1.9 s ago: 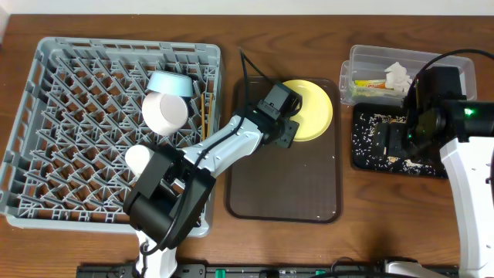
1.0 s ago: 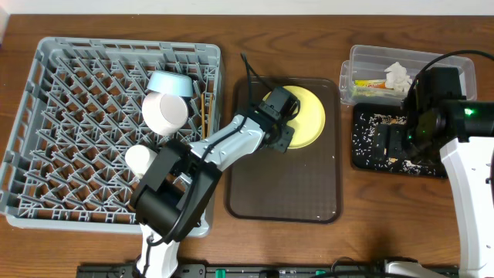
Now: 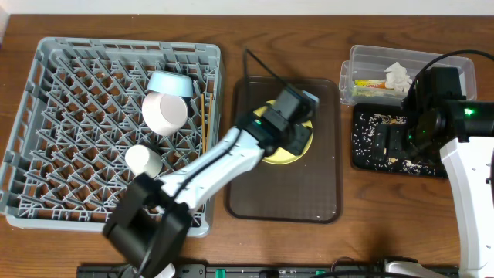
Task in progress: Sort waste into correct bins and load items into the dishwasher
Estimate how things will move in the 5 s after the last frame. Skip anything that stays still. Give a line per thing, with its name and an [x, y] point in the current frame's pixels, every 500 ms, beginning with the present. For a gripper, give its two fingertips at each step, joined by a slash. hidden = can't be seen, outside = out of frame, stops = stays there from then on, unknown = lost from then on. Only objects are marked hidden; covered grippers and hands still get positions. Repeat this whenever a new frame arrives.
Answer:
yellow plate: [281, 133] [276, 132] [274, 133] [266, 132] [220, 97] [206, 96] [205, 104] stops
robot's left gripper: [296, 128]/[312, 139] [302, 149]/[313, 158] [306, 156]/[307, 156] [298, 150]/[299, 150] [234, 89]/[235, 90] [214, 86]/[215, 86] [198, 89]/[214, 86] [149, 95]/[181, 90] [132, 156]/[167, 147] [124, 167]/[169, 168] [118, 177]/[166, 178]
robot's right gripper: [376, 150]/[421, 157] [376, 150]/[421, 157] [376, 150]/[421, 157] [376, 150]/[421, 157] [376, 150]/[421, 157] [376, 150]/[421, 157] [376, 149]/[421, 157] [358, 105]/[398, 110] [356, 130]/[396, 135] [370, 152]/[414, 157] [374, 189]/[418, 195]

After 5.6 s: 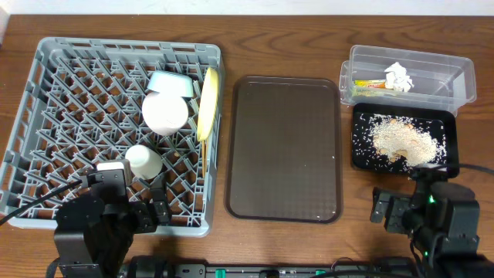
robot's left gripper: [118, 177]/[166, 178] [118, 177]/[166, 178] [119, 177]/[166, 178] [119, 177]/[166, 178] [119, 177]/[166, 178] [116, 179]/[164, 179] [130, 166]/[173, 166] [135, 155]/[177, 157] stops
robot's right gripper: [375, 190]/[420, 196] [386, 163]/[432, 169] [370, 153]/[411, 155] [364, 158]/[405, 159] stops

